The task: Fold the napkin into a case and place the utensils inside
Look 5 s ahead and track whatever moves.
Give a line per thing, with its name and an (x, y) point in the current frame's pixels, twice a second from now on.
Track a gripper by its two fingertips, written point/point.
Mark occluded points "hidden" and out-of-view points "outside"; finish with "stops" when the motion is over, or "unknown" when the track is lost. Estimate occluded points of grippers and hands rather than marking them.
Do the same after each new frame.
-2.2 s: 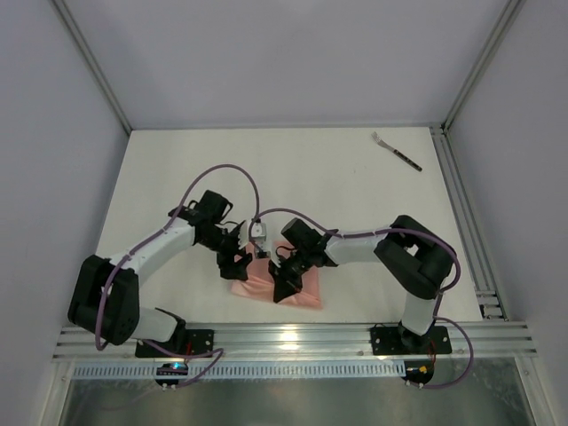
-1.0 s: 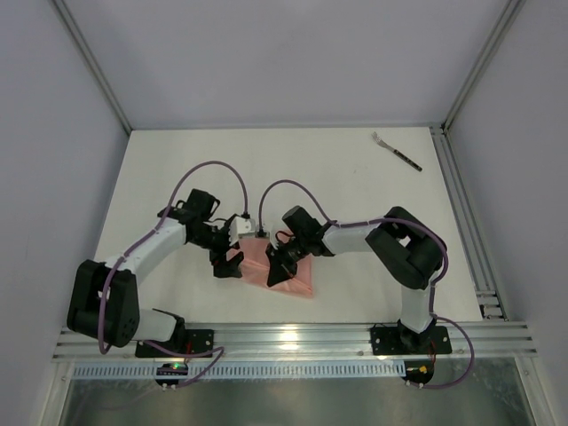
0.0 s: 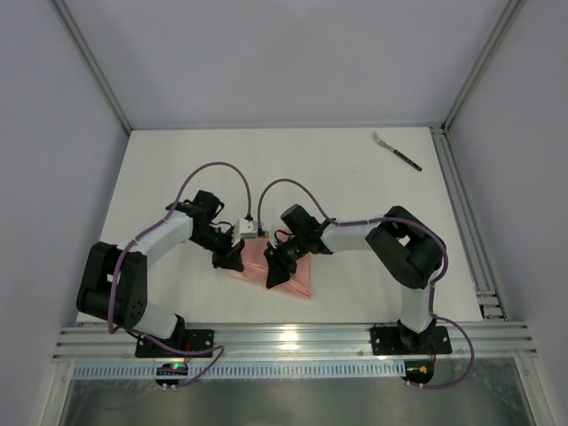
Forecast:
pink napkin: (274, 264) (275, 260) (273, 258) (275, 258) (278, 260) (278, 260) (277, 260) (273, 261) (267, 262) (262, 262) (259, 258)
robot's left gripper: (243, 270)/(243, 270) (241, 274)/(241, 274) (240, 268)/(240, 268) (238, 259)/(238, 259) (237, 256)/(237, 256) (237, 257)/(237, 257) (237, 258)/(237, 258) (235, 261)/(235, 261) (230, 270)/(230, 270) (232, 261)/(232, 261) (233, 264)/(233, 264)
robot's right gripper: (267, 286)/(269, 281) (270, 256)/(271, 255) (272, 264)/(272, 264) (273, 270)/(273, 270) (275, 254)/(282, 247) (294, 311)/(298, 286) (277, 314)/(284, 287) (279, 293)/(279, 292) (281, 299)/(281, 299) (285, 292)/(285, 292) (281, 289)/(284, 288)

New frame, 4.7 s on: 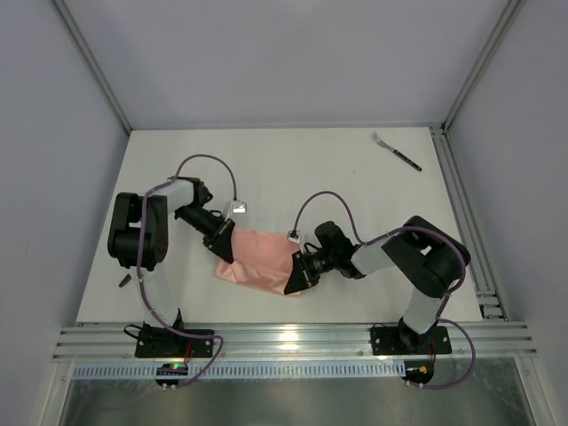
pink napkin: (262, 262) (257, 257) (259, 255) (257, 253) (256, 250) (256, 249) (254, 247) (252, 246) stops
robot's left gripper: (233, 261)/(233, 262) (232, 261)/(232, 261) (232, 261)/(232, 261) (230, 254)/(230, 254) (231, 248)/(231, 248) (230, 246)/(230, 246) (230, 245)/(230, 245) (230, 245)/(230, 245) (229, 245)/(230, 245) (221, 231)/(225, 235) (215, 239)/(217, 240)
robot's right gripper: (284, 291)/(284, 291) (282, 285)/(288, 281) (284, 234)/(285, 233) (278, 246)/(278, 246) (278, 247)/(278, 247) (277, 247)/(278, 247) (275, 245)/(283, 238) (267, 265)/(273, 257) (273, 258)/(273, 258) stops

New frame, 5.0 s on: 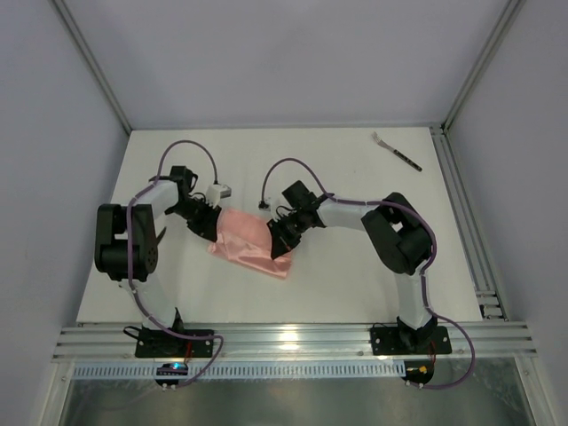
robot's left gripper: (215, 239)/(217, 240) (213, 230)/(218, 233) (232, 224)/(235, 226) (231, 223)/(233, 224) (230, 223)/(232, 224) (222, 205)/(228, 209) (227, 239)/(231, 242) stops
robot's right gripper: (273, 258)/(273, 258) (274, 256)/(274, 256) (274, 254)/(274, 254) (271, 244)/(271, 244) (275, 244)/(275, 244) (273, 243)/(273, 243) (271, 243)/(271, 243) (274, 242)/(284, 232) (253, 240)/(253, 240) (241, 248)/(241, 248) (262, 255)/(262, 255)

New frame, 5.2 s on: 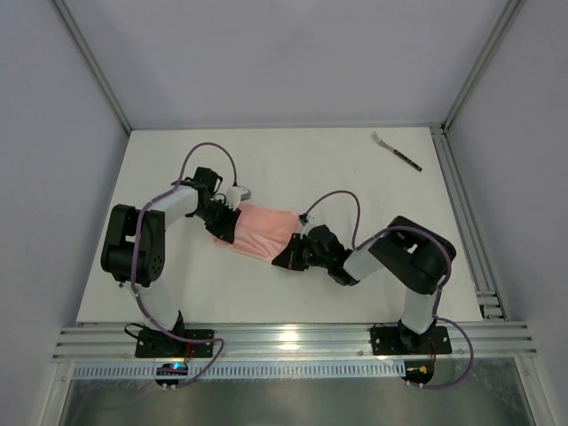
robot's left gripper: (230, 240)/(233, 242) (230, 240)/(233, 242) (230, 239)/(233, 242) (232, 235)/(236, 239) (241, 241)/(244, 244) stops
robot's right gripper: (274, 261)/(274, 261) (300, 268)/(300, 268) (270, 236)/(270, 236) (272, 246)/(272, 246) (271, 245)/(275, 244) (297, 214)/(310, 217) (287, 215)/(299, 219) (290, 212)/(303, 214) (286, 209)/(299, 209) (280, 217)/(289, 217) (274, 220)/(282, 221)

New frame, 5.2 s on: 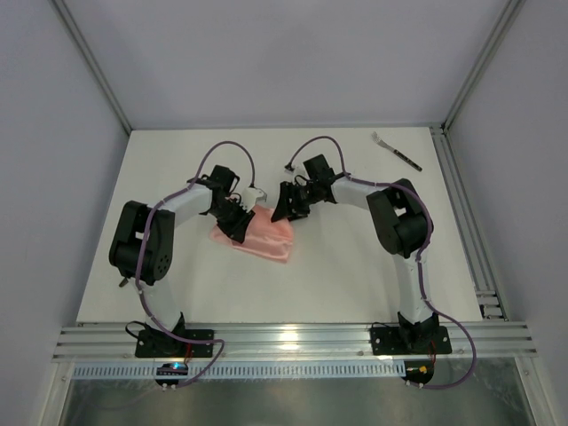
pink napkin: (254, 233) (254, 233) (254, 235) (253, 238) (252, 239) (252, 240) (250, 241) (248, 243) stops
robot's left gripper: (240, 238)/(243, 242) (240, 237)/(242, 240) (240, 237)/(243, 239) (241, 236)/(244, 239) (242, 236)/(245, 239) (236, 232)/(241, 235) (237, 221)/(246, 223) (245, 204)/(256, 207) (255, 206)/(255, 206) (239, 211)/(239, 211) (231, 223)/(231, 223)
robot's right gripper: (272, 222)/(280, 223) (270, 228)/(275, 227) (268, 228)/(271, 226) (264, 238)/(270, 234) (262, 251)/(269, 246) (264, 250)/(266, 249) (263, 250)/(264, 250) (262, 249)/(262, 249) (261, 249)/(262, 248) (258, 248)/(258, 247) (255, 247)/(256, 247)

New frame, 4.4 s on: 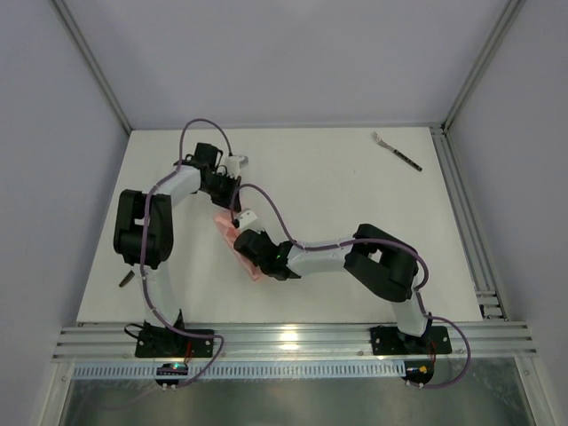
pink napkin: (245, 243) (244, 243) (244, 243) (243, 243) (243, 243) (241, 245) (239, 246) (238, 246) (237, 246) (233, 246) (223, 244)
robot's left gripper: (241, 211)/(241, 211) (231, 223)/(231, 223) (232, 223)/(232, 223) (232, 224)/(232, 224) (232, 224)/(232, 224) (232, 224)/(232, 224) (233, 224)/(233, 224) (233, 224)/(233, 224) (232, 224)/(233, 224) (226, 220)/(234, 223) (202, 228)/(212, 230)
robot's right gripper: (258, 248)/(259, 248) (256, 247)/(256, 247) (261, 256)/(272, 247) (252, 236)/(267, 223) (246, 251)/(256, 242) (240, 267)/(248, 258) (230, 279)/(240, 266) (245, 260)/(258, 247) (242, 270)/(246, 266) (235, 267)/(237, 266) (220, 265)/(222, 265)

